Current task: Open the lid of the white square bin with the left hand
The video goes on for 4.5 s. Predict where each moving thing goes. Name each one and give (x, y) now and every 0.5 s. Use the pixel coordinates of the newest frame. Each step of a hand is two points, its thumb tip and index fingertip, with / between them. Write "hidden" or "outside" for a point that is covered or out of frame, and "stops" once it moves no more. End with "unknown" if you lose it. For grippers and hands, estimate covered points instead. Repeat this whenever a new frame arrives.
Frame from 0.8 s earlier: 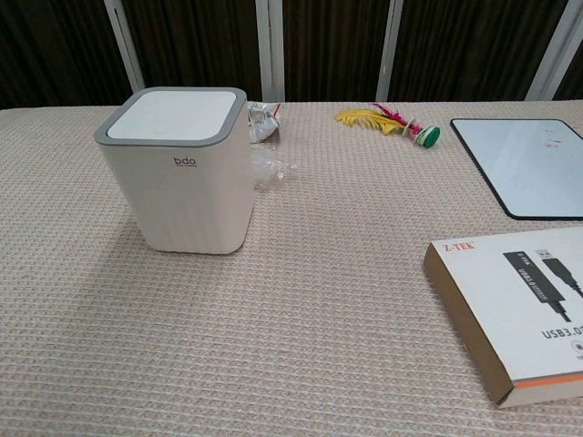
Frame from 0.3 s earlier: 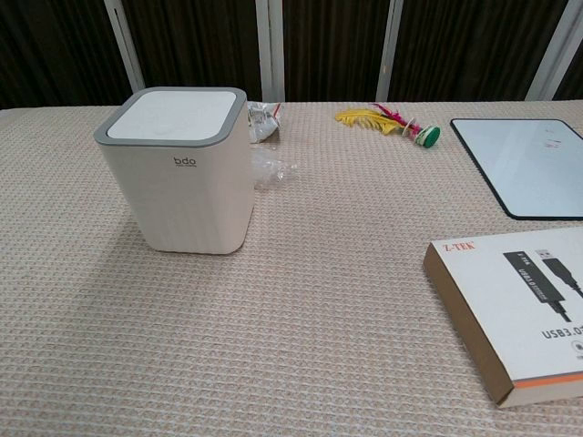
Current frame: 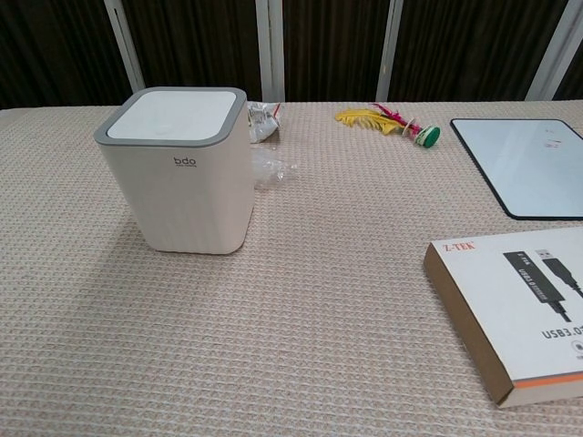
white square bin lid: (173, 115) (173, 115) (173, 115) (173, 115) (173, 115) (173, 115) (170, 118) (173, 103) (183, 65) (183, 65)
left robot hand: outside outside outside (45, 89)/(83, 82) (82, 99)/(117, 97) (120, 118)/(152, 120) (130, 129)/(156, 133) (131, 97)/(155, 97) outside outside

